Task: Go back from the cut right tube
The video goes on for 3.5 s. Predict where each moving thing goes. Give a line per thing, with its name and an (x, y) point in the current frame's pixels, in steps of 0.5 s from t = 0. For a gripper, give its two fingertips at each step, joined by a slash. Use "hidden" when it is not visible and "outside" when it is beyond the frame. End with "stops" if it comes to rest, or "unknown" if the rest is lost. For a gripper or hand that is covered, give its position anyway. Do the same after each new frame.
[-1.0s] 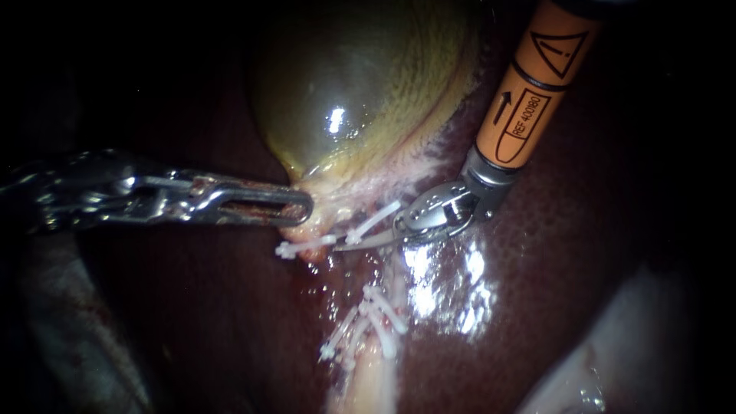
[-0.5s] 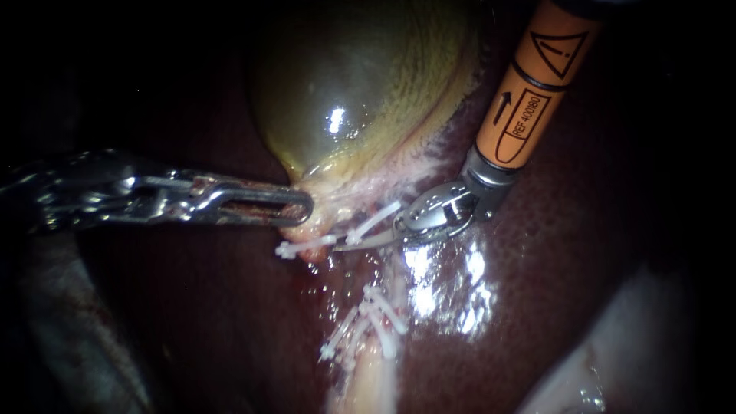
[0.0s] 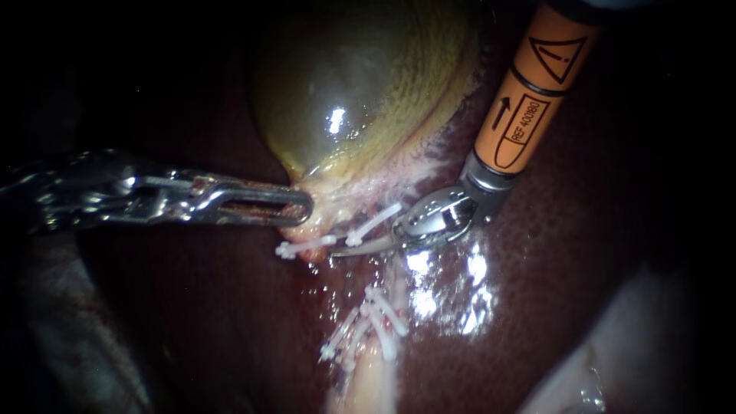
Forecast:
left gripper: (311, 201)/(308, 213) (311, 201)/(308, 213) (311, 201)/(309, 213) (312, 201)/(309, 213) (312, 201)/(310, 213) (314, 201)/(312, 213) (324, 209)/(321, 221) (342, 222)/(338, 233)
right gripper: (330, 253)/(329, 256) (329, 248)/(330, 266) (332, 248)/(336, 273) (353, 250)/(360, 283) (391, 250)/(401, 283) (420, 250)/(430, 273) (454, 240)/(462, 260) (453, 240)/(461, 261)

